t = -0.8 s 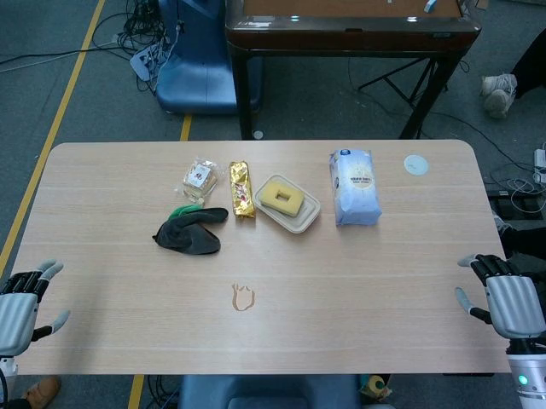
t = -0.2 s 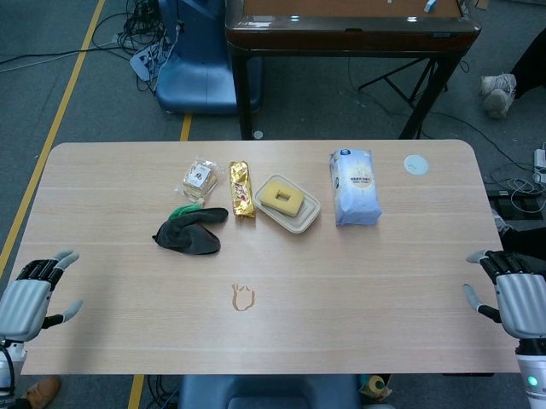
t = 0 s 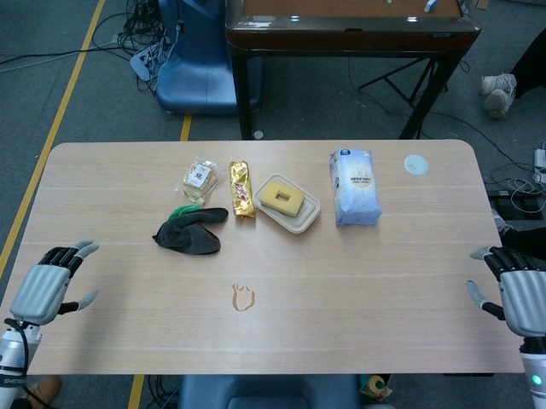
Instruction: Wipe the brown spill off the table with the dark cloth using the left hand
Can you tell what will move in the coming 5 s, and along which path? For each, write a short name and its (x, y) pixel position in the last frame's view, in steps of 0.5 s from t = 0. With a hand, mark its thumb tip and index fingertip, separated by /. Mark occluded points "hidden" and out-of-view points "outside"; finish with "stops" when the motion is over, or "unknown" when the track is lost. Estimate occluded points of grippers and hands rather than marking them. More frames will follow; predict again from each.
dark grey and green cloth: (189, 231) (189, 231) (189, 231) (189, 231) (192, 233) (204, 261) (219, 295) (245, 312) (236, 301) (220, 298) (243, 318)
left robot hand: (96, 291)/(98, 245) (150, 265)/(162, 214) (176, 251)/(197, 206) (188, 246)/(204, 204) (195, 243)/(204, 218) (210, 267)/(218, 244) (228, 300)/(237, 278) (253, 317)/(264, 294) (241, 300)/(253, 280) (226, 296)/(238, 276) (254, 324)/(268, 305)
right robot hand: (469, 282)/(470, 255) (477, 285)/(479, 257) (478, 287)/(479, 260) (481, 288)/(484, 260) (485, 288)/(488, 261) (481, 288)/(484, 261) (483, 290)/(486, 264) (491, 294)/(493, 267) stops

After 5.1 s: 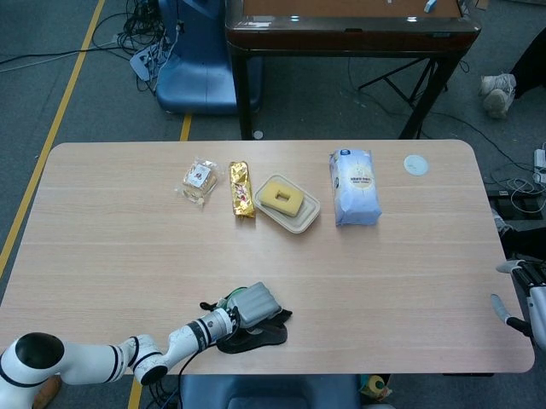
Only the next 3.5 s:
dark grey and green cloth: (249, 323) (234, 297) (211, 290) (234, 314) (212, 259) (207, 239) stops
left robot hand: (261, 331)/(276, 312) (241, 292)/(253, 275) (221, 291)/(234, 273) (245, 321)/(259, 304) (217, 262)/(227, 242) (203, 239)/(214, 204) (182, 247)/(190, 197) (154, 261)/(156, 208)
right robot hand: (493, 296)/(496, 268) (497, 296)/(499, 269) (486, 295)/(489, 268) (492, 299)/(496, 272) (490, 299)/(493, 272) (488, 298)/(491, 272) (481, 295)/(483, 269) (471, 291)/(471, 265)

